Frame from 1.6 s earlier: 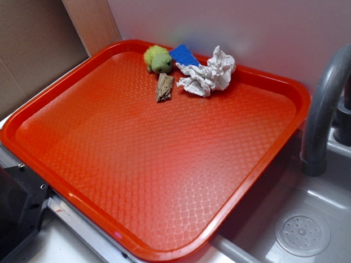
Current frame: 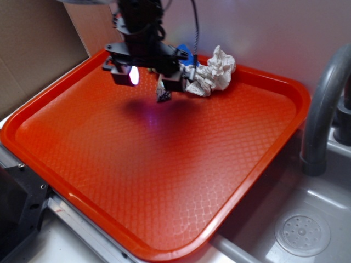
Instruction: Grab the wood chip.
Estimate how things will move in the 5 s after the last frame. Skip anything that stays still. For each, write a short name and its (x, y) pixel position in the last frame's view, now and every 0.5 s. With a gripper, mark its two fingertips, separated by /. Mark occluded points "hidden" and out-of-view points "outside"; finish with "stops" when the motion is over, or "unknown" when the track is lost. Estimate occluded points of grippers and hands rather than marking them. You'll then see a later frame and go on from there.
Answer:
brown wood chip: (165, 88) (165, 88) (168, 88) (174, 87) (180, 87) (165, 102) (151, 120) (152, 124) (152, 124) (153, 124) (158, 125)
crumpled white paper towel: (208, 74) (212, 72) (216, 70) (217, 70) (218, 70) (209, 80) (198, 91) (197, 91) (197, 91) (197, 91) (200, 90)
robot's right gripper: (139, 77)/(178, 81) (152, 80)/(189, 84) (159, 76)/(196, 80) (170, 78)/(190, 80) (172, 79)/(189, 82) (170, 87)/(186, 92) (154, 84)/(165, 89) (113, 35)/(123, 37) (111, 54)/(135, 65) (132, 85)/(158, 103) (143, 106)/(169, 118)

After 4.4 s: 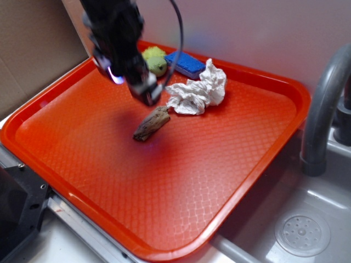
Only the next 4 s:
brown wood chip: (152, 124) (156, 125) (165, 123) (162, 124) (158, 125) (158, 126) (157, 126) (156, 126) (117, 101)
crumpled white paper towel: (197, 91) (199, 91) (206, 89) stops
robot's right gripper: (127, 76)/(154, 94) (141, 105)/(167, 117) (147, 106)/(173, 120) (130, 105)/(155, 124) (122, 79)/(150, 94) (146, 107)/(173, 126) (156, 115)/(180, 133) (162, 119)/(176, 130) (127, 87)/(141, 97)

